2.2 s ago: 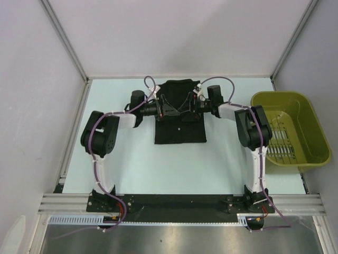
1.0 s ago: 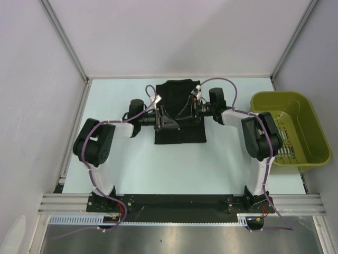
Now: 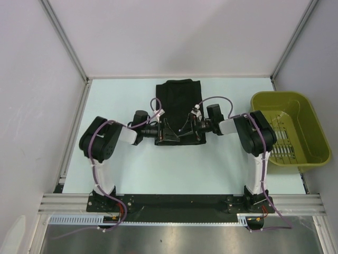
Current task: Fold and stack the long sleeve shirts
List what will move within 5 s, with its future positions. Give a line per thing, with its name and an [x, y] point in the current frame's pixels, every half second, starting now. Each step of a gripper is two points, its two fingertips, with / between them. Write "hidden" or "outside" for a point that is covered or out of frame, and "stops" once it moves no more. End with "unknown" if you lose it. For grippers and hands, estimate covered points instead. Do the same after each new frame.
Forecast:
black button-up shirt: [180, 113] [180, 113] [180, 113] [180, 112] [180, 112] [180, 112] [180, 116] [181, 132] [182, 142] [182, 137] [182, 134]
robot's left gripper: [174, 143]/[180, 139] [157, 145]/[162, 139] [173, 126]/[178, 124] [156, 126]/[162, 121] [169, 131]/[173, 147] [175, 137]/[175, 147] [175, 140]/[175, 140] [174, 164]/[174, 164] [177, 154]/[177, 154] [178, 128]/[178, 128] [178, 120]/[178, 120]
robot's right gripper: [178, 135]/[183, 142] [193, 136]/[198, 144] [182, 120]/[187, 127] [190, 120]/[195, 126] [181, 110]/[189, 111] [177, 120]/[181, 120] [178, 120]/[181, 120] [178, 112]/[182, 112] [182, 121]/[185, 121] [182, 110]/[185, 110] [183, 115]/[186, 115]

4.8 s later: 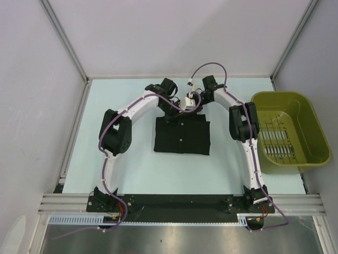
black button-up shirt: [182, 135] [182, 133] [182, 132] [182, 131] [182, 131] [182, 131] [182, 131] [180, 125] [178, 123] [180, 122] [182, 118]
robot's left gripper: [178, 124]/[178, 124] [178, 120]/[178, 120] [176, 117]/[178, 122] [159, 107]/[165, 112] [159, 115]/[164, 118] [162, 116]/[162, 116] [161, 117]/[161, 117] [157, 111]/[157, 111] [156, 108]/[156, 108] [162, 112]/[162, 112] [162, 100]/[162, 100]
robot's right gripper: [182, 115]/[185, 115] [183, 116]/[186, 115] [183, 114]/[188, 114] [202, 112]/[209, 111] [199, 119]/[204, 118] [201, 119]/[205, 118] [204, 118]/[204, 118] [202, 107]/[202, 107] [199, 110]/[199, 110] [201, 110]/[201, 110] [205, 106]/[205, 106]

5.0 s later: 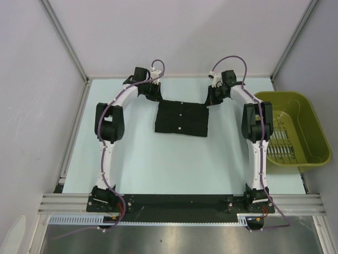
black button-up shirt: [182, 118] [182, 118] [182, 117] [177, 124] [176, 130] [176, 132] [176, 132] [176, 132] [177, 131] [179, 129] [179, 129]
robot's left gripper: [162, 101]/[162, 101] [150, 100]/[156, 101] [152, 125]/[159, 123] [158, 140]/[158, 140] [147, 147]/[152, 146] [145, 121]/[151, 120] [146, 118]/[152, 118] [149, 117]/[155, 117] [155, 114]/[155, 114] [158, 110]/[158, 110] [153, 111]/[158, 111]
robot's right gripper: [205, 106]/[205, 106] [204, 104]/[211, 103] [202, 120]/[212, 123] [199, 134]/[200, 135] [199, 141]/[205, 143] [196, 110]/[202, 110] [194, 112]/[197, 112] [194, 112]/[195, 112] [198, 112]/[198, 112] [204, 110]/[204, 110] [200, 110]/[203, 110]

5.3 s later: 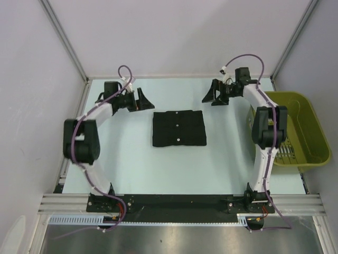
black button-up shirt: [179, 129] [179, 130] [179, 130] [179, 129] [179, 129] [179, 129] [179, 129] [178, 134] [177, 141] [176, 146] [176, 146]
robot's left gripper: [146, 109]/[155, 107] [172, 146]/[178, 141] [161, 147]/[166, 142] [169, 137]/[174, 132] [166, 130]/[172, 125] [165, 122]/[171, 115] [162, 123]/[168, 120] [164, 139]/[165, 146] [160, 149]/[160, 149] [172, 156]/[172, 166] [161, 125]/[166, 127]
robot's right gripper: [202, 102]/[210, 105] [177, 135]/[184, 142] [187, 130]/[192, 138] [180, 126]/[185, 134] [187, 117]/[192, 124] [186, 111]/[191, 118] [186, 111]/[192, 114] [189, 110]/[195, 111] [193, 113]/[200, 114] [199, 117]/[206, 117] [193, 124]/[199, 122]

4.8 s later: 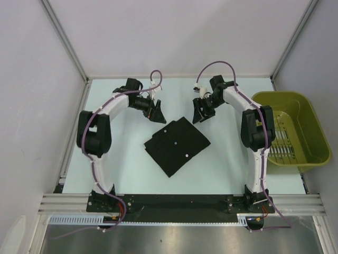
black button-up shirt: [176, 146] [176, 146] [174, 141] [162, 119] [150, 102] [173, 119] [174, 124] [174, 125] [175, 128] [176, 130] [175, 134]
robot's left gripper: [161, 117]/[167, 122] [163, 130]/[168, 130] [167, 137]/[168, 137] [154, 110]/[154, 110] [152, 102]/[152, 102] [184, 127]/[184, 128] [166, 112]/[174, 118] [142, 117]/[151, 119] [152, 129]/[157, 131] [162, 134]/[162, 134] [167, 164]/[170, 166]
robot's right gripper: [194, 123]/[200, 121] [193, 127]/[199, 125] [195, 126]/[201, 125] [198, 126]/[205, 126] [200, 121]/[207, 122] [201, 128]/[208, 134] [193, 128]/[201, 139] [189, 132]/[189, 132] [199, 130]/[199, 130] [200, 128]/[200, 128] [187, 125]/[187, 125]

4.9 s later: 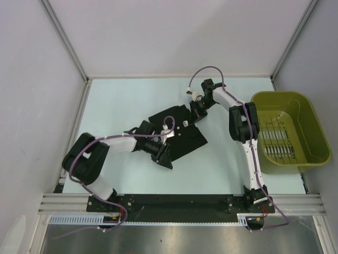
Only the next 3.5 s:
black button-up shirt: [177, 133] [167, 139] [165, 140] [163, 132] [147, 110] [124, 90] [114, 91] [110, 92]
robot's left gripper: [170, 165]/[172, 167] [140, 120]/[148, 122] [143, 131]/[149, 133] [151, 132]/[151, 132] [134, 108]/[134, 108] [112, 90]/[112, 90] [101, 93]/[101, 93] [88, 87]/[101, 90]
robot's right gripper: [190, 125]/[190, 125] [174, 129]/[174, 129] [173, 128]/[173, 128] [170, 121]/[170, 121] [176, 103]/[183, 90] [188, 99]/[198, 87] [188, 101]/[197, 90] [188, 102]/[197, 91]

